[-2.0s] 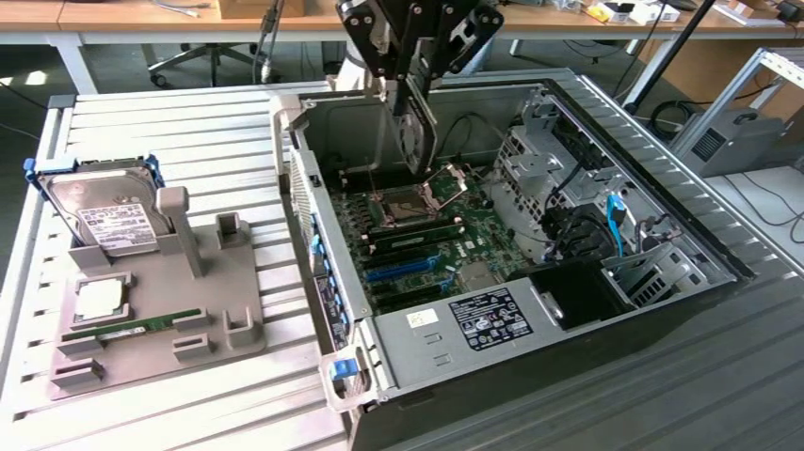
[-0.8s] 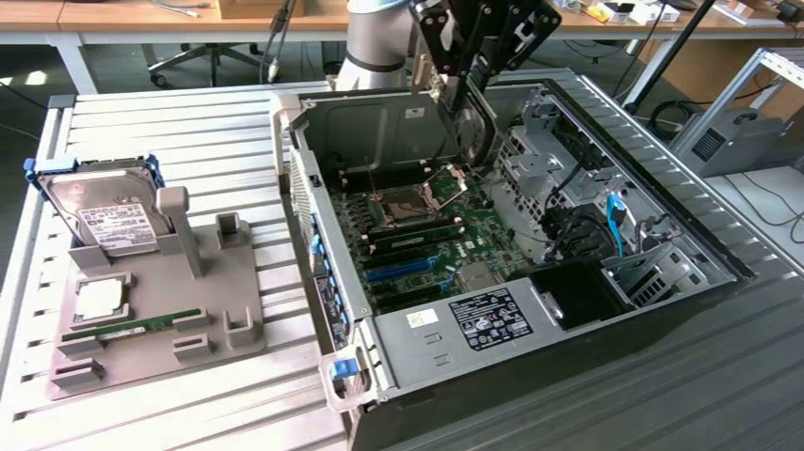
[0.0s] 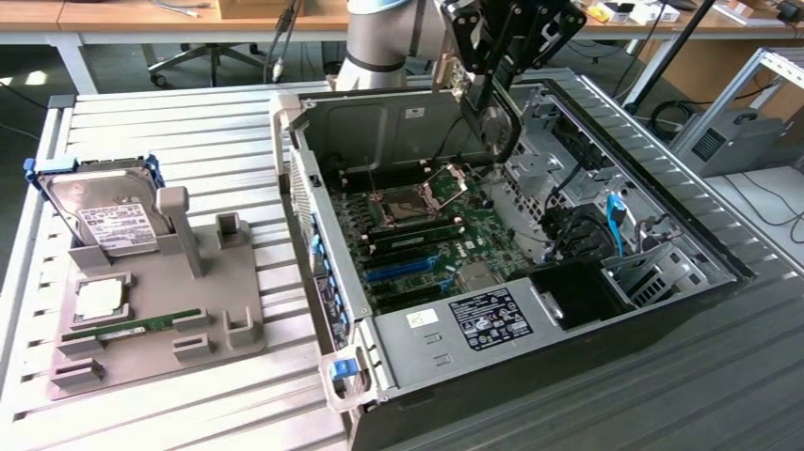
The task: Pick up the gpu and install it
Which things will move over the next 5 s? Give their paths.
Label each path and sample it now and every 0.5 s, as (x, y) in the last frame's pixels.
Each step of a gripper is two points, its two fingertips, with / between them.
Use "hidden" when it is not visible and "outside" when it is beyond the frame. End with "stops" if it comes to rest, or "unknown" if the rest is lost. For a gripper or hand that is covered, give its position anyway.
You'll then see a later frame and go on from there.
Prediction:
graphics card: (486, 113) (496, 111) (505, 110) (515, 108) (524, 107) (523, 113) (520, 120) (516, 128) stops
gripper: (495, 94)/(480, 95) (511, 92)/(495, 94) (523, 91)/(509, 92) (536, 89)/(521, 91) (540, 89)/(526, 90) (539, 91)/(525, 93) (533, 105)/(520, 107) (529, 115)/(515, 117) (526, 122)/(513, 124) stops

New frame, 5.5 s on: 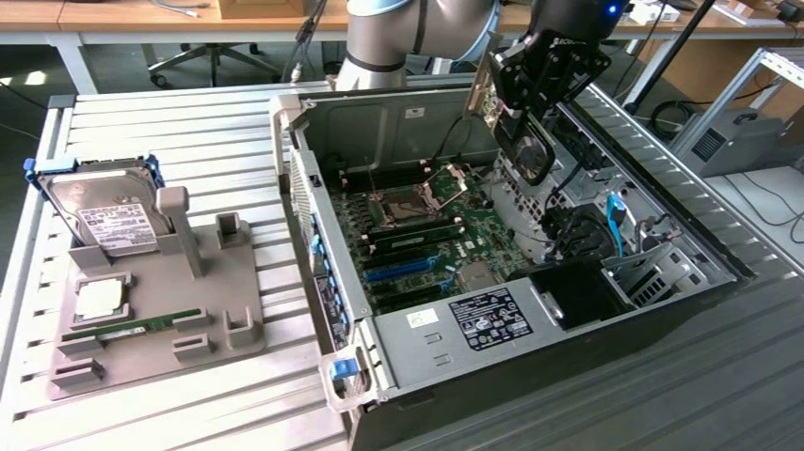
graphics card: (515, 133) (512, 132) (510, 131) (507, 129) (505, 129) (502, 129) (500, 128) (498, 128) stops

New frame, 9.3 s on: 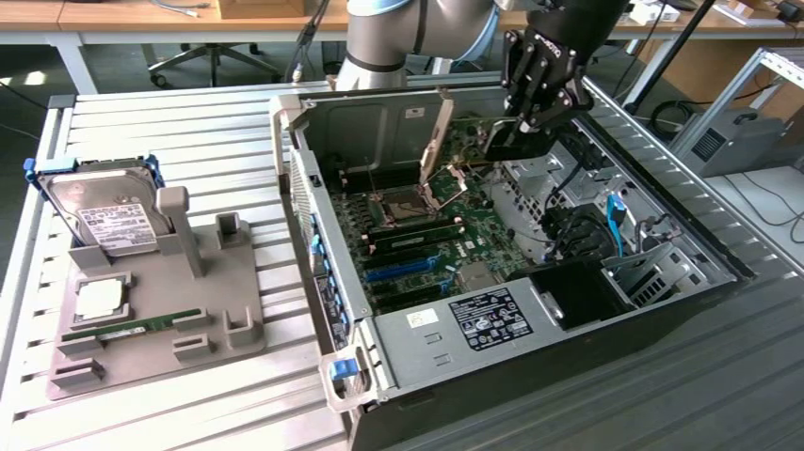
graphics card: (489, 138) (487, 139) (483, 140) (479, 143) (475, 144) (470, 146) (466, 147) (461, 149) (457, 149) stops
gripper: (510, 124)/(517, 135) (508, 126)/(515, 137) (505, 128)/(512, 138) (499, 129)/(506, 140) (496, 130)/(503, 140) (492, 130)/(499, 141) (486, 132)/(493, 143) (482, 132)/(488, 143) (477, 133)/(483, 144) stops

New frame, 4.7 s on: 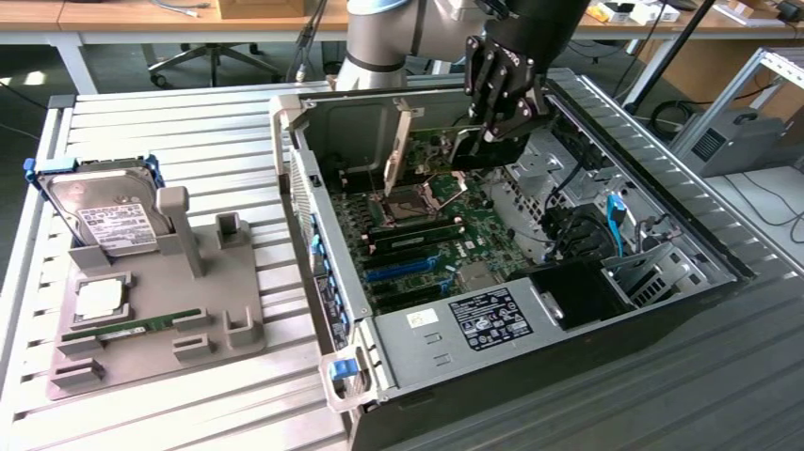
graphics card: (455, 149) (453, 153) (452, 156) (450, 160) (449, 164) (447, 169) (445, 174) (444, 177) (443, 180) stops
gripper: (475, 134)/(481, 145) (475, 134)/(481, 145) (473, 139)/(479, 150) (471, 144)/(478, 155) (470, 148)/(476, 159) (468, 153)/(474, 164) (467, 156)/(473, 167) (465, 161)/(471, 172) (464, 166)/(470, 176) stops

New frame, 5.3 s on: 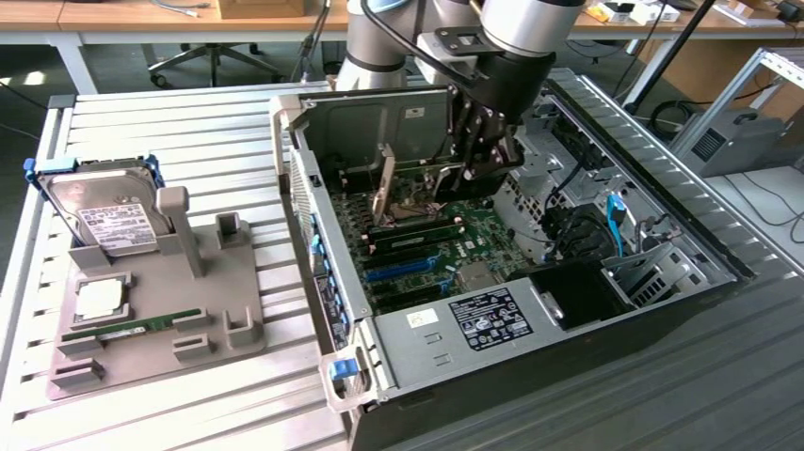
graphics card: (437, 185) (436, 188) (436, 191) (435, 194) (434, 197) (433, 200) (433, 203) (431, 206) (429, 209) (426, 212) (424, 215)
gripper: (457, 169)/(463, 180) (452, 170)/(457, 181) (452, 171)/(458, 182) (454, 175)/(460, 186) (458, 181)/(464, 192) (458, 181)/(464, 193) (456, 186)/(462, 197) (454, 190)/(460, 201) (451, 195)/(457, 206) (449, 198)/(454, 210) (447, 201)/(453, 212)

